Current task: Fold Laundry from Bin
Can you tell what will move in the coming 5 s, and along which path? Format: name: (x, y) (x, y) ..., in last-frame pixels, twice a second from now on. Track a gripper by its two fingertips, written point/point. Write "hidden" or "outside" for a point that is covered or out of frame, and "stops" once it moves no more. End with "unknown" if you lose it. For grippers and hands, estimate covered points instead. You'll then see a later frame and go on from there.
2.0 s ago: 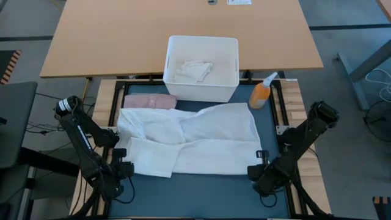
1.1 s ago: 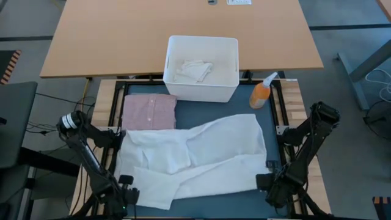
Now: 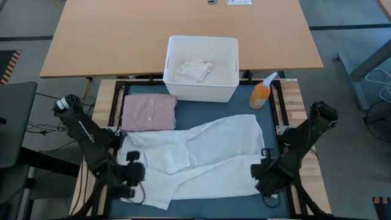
robot's left gripper: (146, 176)/(145, 181) (149, 167)/(148, 172) (143, 165)/(142, 170) (134, 168)/(134, 173) stops
robot's right gripper: (264, 175)/(264, 167) (253, 158)/(253, 151) (259, 159)/(260, 153) (263, 162)/(264, 156) (267, 154)/(268, 148) (254, 148)/(257, 142) (258, 135)/(260, 131) (253, 139)/(255, 136) (248, 153)/(248, 146) (247, 151)/(247, 145) (249, 150)/(249, 150)

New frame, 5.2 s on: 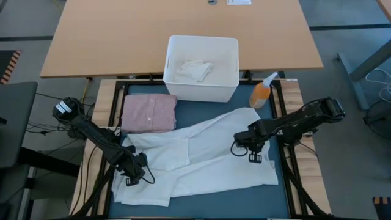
robot's left gripper: (136, 168)/(136, 169) (139, 170)/(139, 170) (140, 175)/(140, 175) (135, 169)/(136, 172) (146, 167)/(145, 174) (151, 169)/(150, 175) (151, 171)/(150, 176) (151, 173)/(151, 173) (150, 165)/(150, 165) (148, 157)/(148, 157) (145, 155)/(146, 160)
robot's right gripper: (254, 148)/(254, 148) (258, 145)/(258, 144) (257, 145)/(258, 144) (255, 146)/(256, 144) (253, 146)/(253, 145) (252, 146)/(252, 145) (252, 146)/(252, 145) (254, 146)/(254, 144) (255, 145)/(256, 144) (255, 143)/(255, 143) (234, 168)/(234, 168)

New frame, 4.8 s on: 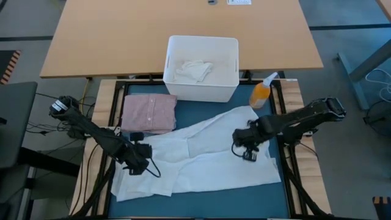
robot's left gripper: (146, 154)/(146, 157) (138, 177)/(137, 182) (133, 186)/(132, 191) (132, 189)/(132, 194) (127, 185)/(127, 190) (141, 155)/(140, 161) (139, 149)/(137, 155) (146, 146)/(146, 146) (136, 128)/(136, 128) (130, 120)/(130, 120) (129, 117)/(130, 120)
robot's right gripper: (246, 146)/(246, 145) (232, 186)/(232, 186) (239, 186)/(239, 185) (242, 183)/(242, 183) (231, 165)/(231, 164) (228, 148)/(228, 146) (229, 147)/(229, 145) (232, 143)/(232, 141) (218, 141)/(218, 139) (203, 141)/(203, 140) (222, 162)/(222, 160)

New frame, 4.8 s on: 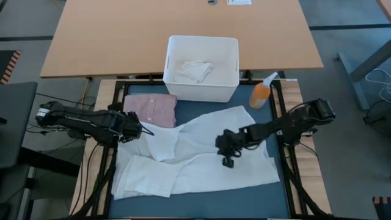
white shirt: (193, 156) (193, 156) (193, 156) (195, 166) stops
robot's left gripper: (126, 118)/(127, 121) (137, 130)/(138, 134) (148, 177)/(148, 177) (145, 193)/(145, 193) (144, 190)/(144, 190) (161, 171)/(160, 176) (162, 165)/(160, 173) (160, 162)/(159, 170) (160, 168)/(160, 169) (158, 161)/(158, 161) (154, 149)/(154, 149)
robot's right gripper: (216, 153)/(217, 152) (235, 170)/(235, 169) (239, 173)/(239, 173) (241, 187)/(242, 186) (242, 177)/(242, 176) (240, 152)/(240, 150) (238, 148)/(239, 146) (237, 138)/(237, 135) (238, 124)/(240, 119) (239, 120)/(240, 114) (242, 120)/(243, 120)

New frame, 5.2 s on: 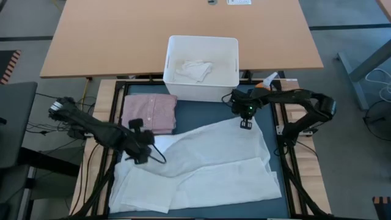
white shirt: (195, 169) (194, 167) (194, 171) (193, 178) (192, 180) stops
robot's left gripper: (150, 141)/(150, 141) (144, 123)/(144, 123) (143, 135)/(143, 135) (142, 163)/(142, 163) (144, 183)/(144, 183) (147, 190)/(147, 190) (149, 197)/(149, 197) (147, 196)/(146, 201) (144, 168)/(144, 173) (136, 156)/(139, 157) (133, 152)/(135, 153)
robot's right gripper: (244, 118)/(244, 118) (253, 124)/(253, 124) (255, 136)/(255, 136) (262, 158)/(262, 158) (262, 176)/(262, 176) (261, 187)/(262, 185) (257, 191)/(259, 184) (249, 189)/(250, 182) (244, 186)/(245, 179) (240, 183)/(240, 176) (239, 180)/(239, 174)

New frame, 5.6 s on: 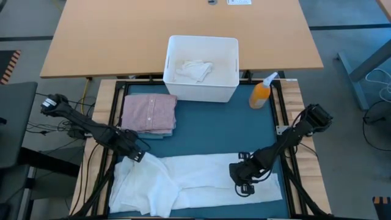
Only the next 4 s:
robot's left gripper: (132, 152)/(135, 154) (137, 151)/(140, 153) (143, 155)/(143, 155) (129, 164)/(129, 164) (121, 165)/(121, 165) (120, 171)/(120, 171) (118, 173)/(118, 173) (111, 176)/(112, 177) (140, 194)/(140, 194)
robot's right gripper: (240, 182)/(239, 175) (240, 182)/(239, 175) (239, 181)/(239, 174) (239, 177)/(240, 171) (243, 167)/(245, 161) (248, 157)/(251, 153) (251, 154)/(253, 151) (241, 160)/(242, 156) (221, 179)/(220, 175)

